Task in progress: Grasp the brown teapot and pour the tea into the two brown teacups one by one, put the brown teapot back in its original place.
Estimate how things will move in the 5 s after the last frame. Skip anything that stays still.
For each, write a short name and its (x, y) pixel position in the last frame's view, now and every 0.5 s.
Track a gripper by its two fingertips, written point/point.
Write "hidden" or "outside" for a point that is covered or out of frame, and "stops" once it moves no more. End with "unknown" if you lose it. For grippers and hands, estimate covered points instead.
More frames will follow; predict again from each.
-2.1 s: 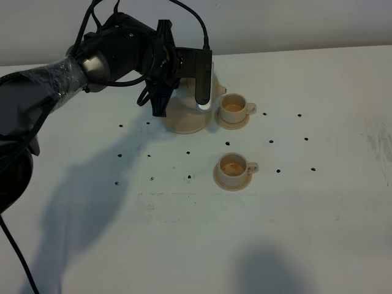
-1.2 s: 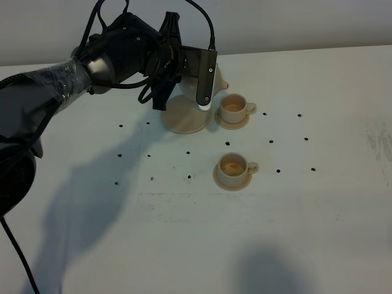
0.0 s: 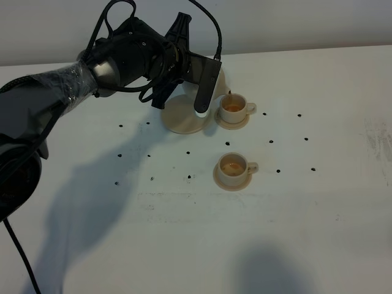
light brown teapot: (204, 81) (204, 81) (205, 80) (206, 77) (207, 76) (208, 75) (209, 74) stops
black robot gripper: (185, 70)/(183, 76) (185, 69)/(183, 75) (186, 67)/(184, 73) (188, 65)/(186, 71) (189, 63)/(187, 69) (190, 62)/(188, 68) (191, 61)/(189, 66) (192, 59)/(190, 65) stops

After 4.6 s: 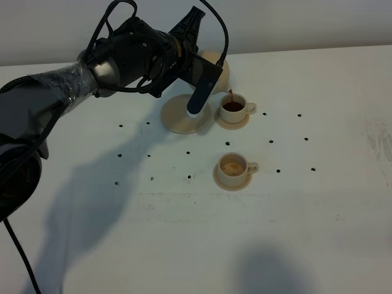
light brown teapot: (208, 73) (209, 71) (209, 70) (210, 68) (210, 69) (210, 70) (209, 75) (209, 89) (208, 104) (212, 114) (208, 126)
black robot gripper: (191, 58)/(189, 64) (192, 56)/(190, 62) (193, 55)/(190, 60) (194, 53)/(191, 58) (193, 54)/(191, 60) (193, 56)/(191, 62) (191, 62)/(190, 67) (189, 81)/(188, 87) (186, 100)/(186, 106) (190, 113)/(193, 119) (188, 126)/(191, 131)

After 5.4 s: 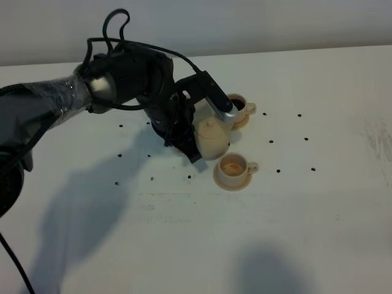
light brown teapot: (211, 138) (212, 125) (198, 138) (186, 150) (188, 138) (200, 139) (204, 139) (206, 133) (208, 130) (210, 127) (212, 126)
black robot gripper: (191, 140)/(195, 145) (190, 126)/(194, 131) (175, 136)/(177, 142) (163, 142)/(163, 148) (165, 127)/(164, 133) (179, 125)/(177, 131) (184, 122)/(182, 128) (188, 116)/(185, 122) (191, 112)/(187, 117) (194, 109)/(190, 114) (196, 106)/(193, 111)

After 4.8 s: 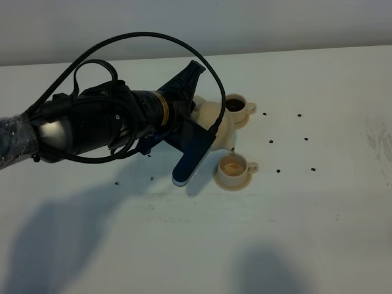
light brown teapot: (212, 126) (212, 126) (212, 126) (212, 126) (212, 126) (212, 126) (213, 125) (215, 125) (217, 126) stops
black robot gripper: (196, 107)/(192, 111) (197, 106)/(193, 111) (198, 106)/(194, 111) (199, 106)/(195, 111) (200, 106)/(196, 111) (200, 106)/(197, 110) (201, 105)/(198, 110) (203, 105)/(200, 110) (206, 105)/(202, 110) stops

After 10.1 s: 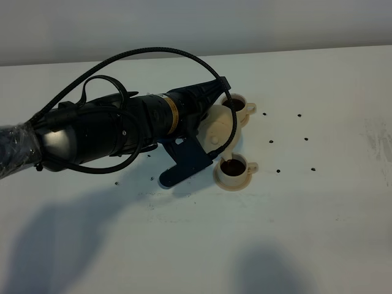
light brown teapot: (219, 129) (218, 129) (217, 130) (217, 130) (217, 130) (219, 129) (220, 125) (198, 121) (182, 147) (189, 178) (186, 153)
black robot gripper: (211, 107)/(207, 112) (211, 107)/(207, 112) (211, 108)/(207, 113) (211, 108)/(207, 113) (211, 108)/(207, 113) (209, 108)/(205, 113) (198, 113)/(197, 119) (172, 121)/(175, 127) (160, 155)/(166, 159) (170, 189)/(175, 192) (166, 163)/(171, 167)

